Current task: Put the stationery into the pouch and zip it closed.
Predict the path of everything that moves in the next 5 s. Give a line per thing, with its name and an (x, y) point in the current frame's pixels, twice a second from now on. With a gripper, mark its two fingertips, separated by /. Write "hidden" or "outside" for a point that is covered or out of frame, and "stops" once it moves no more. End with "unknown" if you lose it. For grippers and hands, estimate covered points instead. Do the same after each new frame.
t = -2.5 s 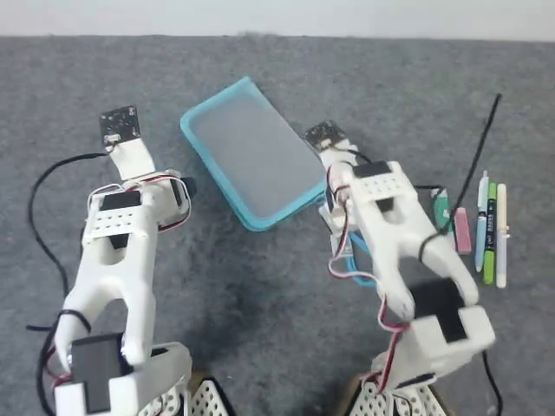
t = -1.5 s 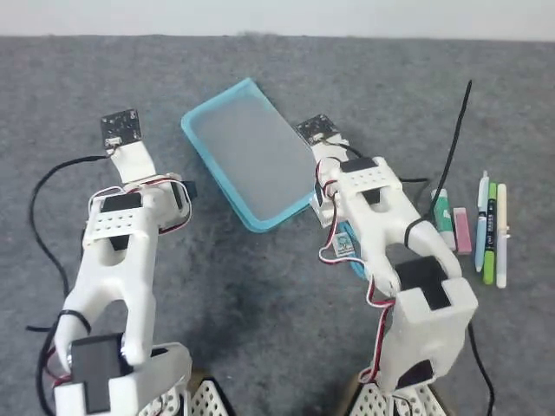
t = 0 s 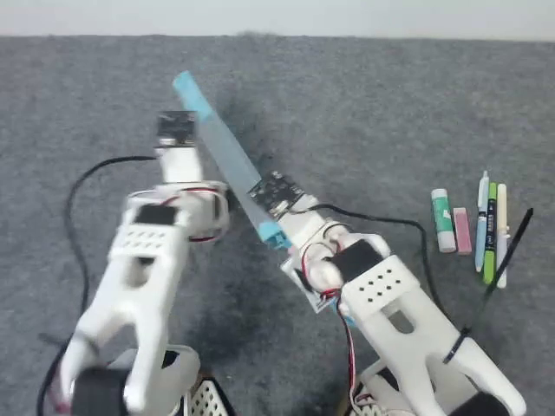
blue-trimmed mesh zipper pouch: (232, 165) (223, 182) (214, 196) (208, 198) (205, 194) (215, 191) (212, 193) (205, 186) (198, 176) (242, 163) (258, 161)
left gripper: (196, 195)/(236, 194) (212, 216)/(251, 223) (228, 233)/(265, 248) (242, 237)/(278, 255) (237, 226)/(274, 243) (225, 218)/(262, 231) (239, 227)/(275, 244) (230, 221)/(267, 235) (214, 211)/(252, 221) (200, 211)/(236, 218) (200, 208)/(235, 214)
right gripper: (290, 245)/(297, 239) (291, 238)/(299, 232) (291, 232)/(299, 226) (285, 233)/(293, 227) (286, 233)/(294, 227) (301, 229)/(309, 223) (293, 233)/(301, 227) (301, 230)/(308, 224) (313, 225)/(320, 219) (331, 220)/(338, 214) (315, 222)/(322, 216)

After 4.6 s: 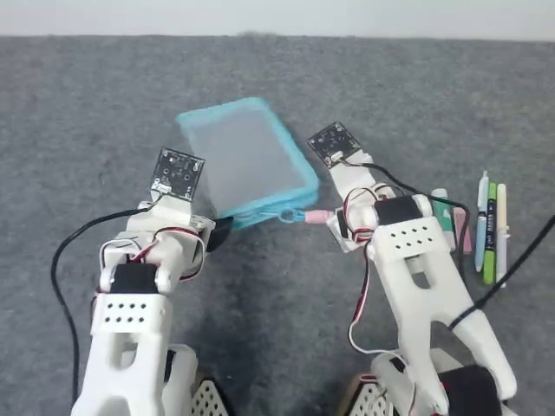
blue-trimmed mesh zipper pouch: (248, 161) (258, 160) (258, 157) (258, 147) (258, 143) (254, 145) (247, 151) stops
left gripper: (198, 211)/(234, 218) (201, 207)/(236, 213) (206, 202)/(239, 206) (216, 194)/(237, 197) (221, 192)/(232, 195) (213, 195)/(223, 197) (204, 200)/(216, 202) (135, 198)/(165, 187) (102, 197)/(138, 178) (95, 197)/(130, 177) (97, 196)/(132, 176)
right gripper: (333, 219)/(340, 213) (309, 223)/(316, 217) (283, 240)/(298, 226) (278, 258)/(301, 233) (264, 259)/(290, 233) (243, 249)/(272, 227) (238, 247)/(268, 226) (235, 247)/(265, 226) (231, 245)/(257, 228) (236, 243)/(254, 233) (260, 242)/(268, 236)

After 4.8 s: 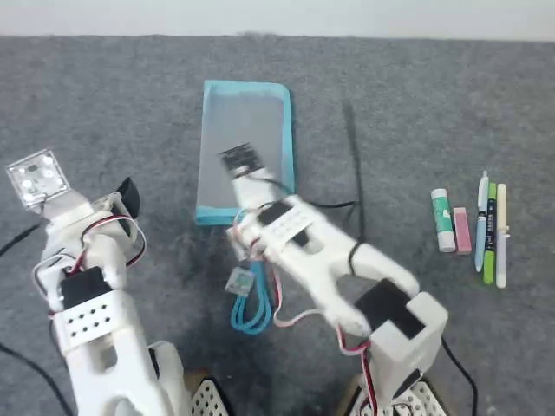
blue-trimmed mesh zipper pouch: (245, 153) (253, 155) (261, 157) (265, 158) (271, 154) (275, 159) (273, 163) (269, 159) (279, 161) (271, 160) (260, 160)
left gripper: (95, 197)/(130, 177) (100, 194)/(136, 176) (105, 192)/(141, 175) (111, 189)/(147, 174) (185, 201)/(221, 205) (227, 211)/(265, 220) (231, 209)/(268, 219) (226, 197)/(259, 203) (220, 189)/(237, 192) (208, 187)/(217, 188) (198, 186)/(205, 188)
right gripper: (251, 243)/(259, 237) (278, 240)/(287, 234) (306, 238)/(314, 232) (320, 234)/(329, 229) (320, 212)/(328, 206) (303, 221)/(310, 215) (306, 222)/(314, 215) (305, 228)/(312, 222) (306, 235)/(314, 229) (340, 222)/(348, 216) (364, 220)/(377, 209)

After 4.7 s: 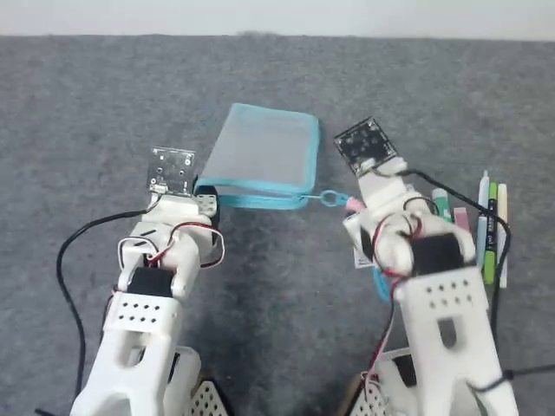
cream pen: (501, 235) (501, 235) (501, 235) hidden (501, 235) (498, 235) (487, 220) (421, 200) (327, 233) (292, 231) (286, 197)
light blue pen: (481, 222) (481, 222) (481, 222) (481, 222) (481, 222) (477, 221) (471, 220) stops
left gripper: (201, 185)/(209, 186) (196, 186)/(202, 188) (193, 186)/(199, 190) (193, 186)/(199, 190) (193, 186)/(199, 190) (193, 186)/(199, 190) (193, 186)/(199, 190) (193, 186)/(199, 190) (193, 186)/(199, 190) (193, 186)/(199, 190) (212, 192)/(220, 195)
right gripper: (361, 212)/(369, 206) (366, 225)/(383, 211) (387, 233)/(412, 214) (468, 233)/(496, 220) (493, 240)/(520, 232) (496, 246)/(514, 241) (492, 239)/(501, 236) (443, 234)/(450, 228) (360, 262)/(366, 255) (319, 255)/(325, 248) (301, 218)/(309, 211)

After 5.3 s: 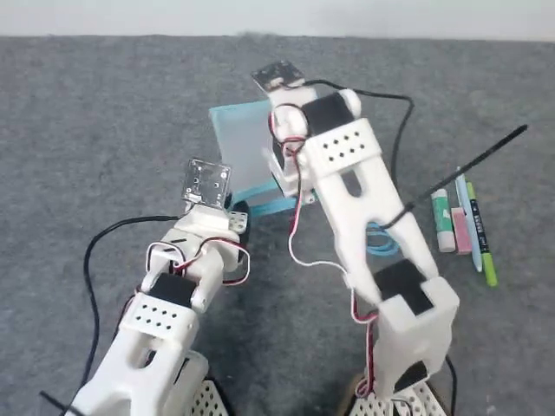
cream pen: (284, 178) (254, 161) (246, 156) (246, 156) (246, 156) (246, 156) (246, 156) (246, 156) (246, 156) (243, 156) (232, 155)
green and black marker: (481, 234) (481, 234) (481, 234) (481, 234) (481, 234) (483, 228) (428, 234) (335, 250) (322, 234) (305, 207) (273, 173)
right gripper: (293, 197)/(303, 190) (318, 188)/(345, 174) (426, 211)/(454, 199) (481, 243)/(505, 232) (482, 256)/(501, 248) (488, 255)/(499, 250) (446, 261)/(453, 256) (369, 275)/(374, 267) (348, 258)/(355, 251) (325, 228)/(332, 221) (287, 199)/(299, 190)

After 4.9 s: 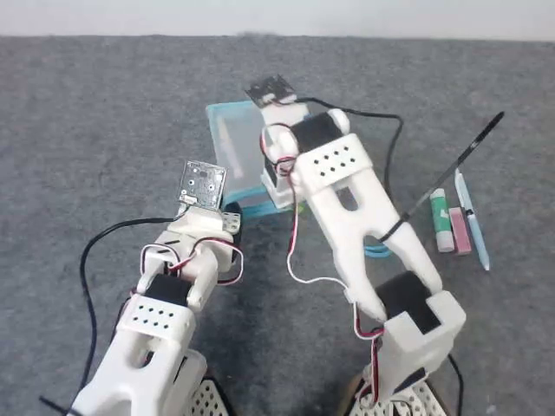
blue-trimmed mesh zipper pouch: (266, 158) (272, 160) (274, 162) (274, 163) (274, 163) (274, 164) (274, 164) (274, 164) (278, 164) (281, 167) (284, 170)
cream pen: (232, 155) (236, 154) (237, 155) (238, 155) (238, 155) (238, 155) (238, 155) (238, 155) (242, 157) (248, 157) (253, 158)
green and black marker: (277, 177) (254, 157) (248, 153) (248, 153) (248, 153) (248, 153) (248, 153) (248, 153) (251, 155) (258, 156) (266, 158)
light blue pen: (472, 219) (472, 219) (472, 219) (468, 212) (463, 203) (459, 194) (346, 246) (315, 247) (308, 212) (298, 201) (288, 197)
left gripper: (225, 199)/(233, 203) (227, 199)/(235, 203) (227, 202)/(236, 206) (227, 203)/(236, 207) (227, 204)/(236, 208) (227, 205)/(236, 209) (227, 205)/(236, 209) (227, 205)/(236, 209) (233, 207)/(242, 211) stops
right gripper: (288, 199)/(298, 192) (282, 198)/(303, 182) (425, 217)/(450, 205) (462, 222)/(484, 213) (465, 222)/(480, 216) (467, 223)/(477, 218) (374, 271)/(380, 264) (336, 270)/(342, 262) (320, 234)/(327, 228) (341, 218)/(355, 209) (372, 208)/(394, 195)

